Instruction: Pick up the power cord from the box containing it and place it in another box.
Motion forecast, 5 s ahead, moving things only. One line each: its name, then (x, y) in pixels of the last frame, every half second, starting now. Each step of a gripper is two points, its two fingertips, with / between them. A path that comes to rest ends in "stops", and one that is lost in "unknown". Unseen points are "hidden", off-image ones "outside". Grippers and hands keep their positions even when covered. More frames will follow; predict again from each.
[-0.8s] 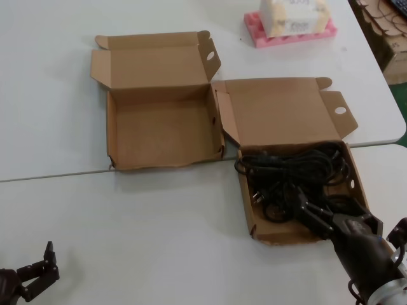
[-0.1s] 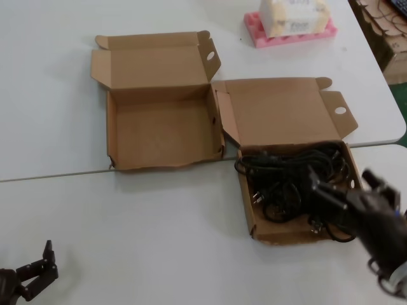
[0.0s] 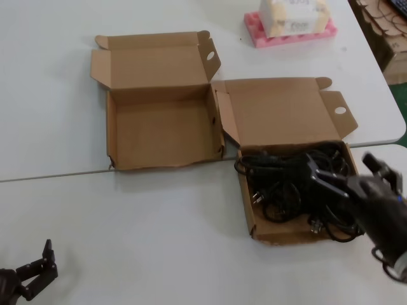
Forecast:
black bundled power cord: (284, 167) (284, 167) (284, 167) (283, 169) (282, 172) (280, 177) (269, 159) (236, 117) (188, 114) (183, 116) (178, 118)
robot's left gripper: outside/(69, 229) (7, 227)/(64, 226) (20, 223)/(55, 222) (32, 221)/(44, 220) (35, 220)/(41, 220) stops
robot's right gripper: (307, 159)/(367, 157) (253, 167)/(301, 133) (253, 180)/(294, 148) (252, 186)/(283, 159) (261, 176)/(278, 161) (268, 174)/(275, 167) (262, 157)/(267, 150) (222, 97)/(228, 91) (175, 97)/(179, 91) (162, 90)/(167, 81) (161, 88)/(171, 71)

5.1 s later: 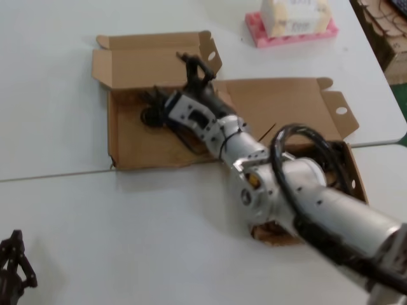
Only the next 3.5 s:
robot's left gripper: (35, 220)/(41, 220) (35, 220)/(41, 220) (31, 221)/(45, 220) (22, 222)/(53, 222) (6, 228)/(65, 226) outside/(69, 230) stops
robot's right gripper: (162, 79)/(175, 57) (185, 15)/outside (185, 58)/(243, 21) (196, 97)/(257, 74) (219, 130)/(278, 120) (252, 160)/(309, 160) (293, 188)/(347, 197) (298, 192)/(352, 201)

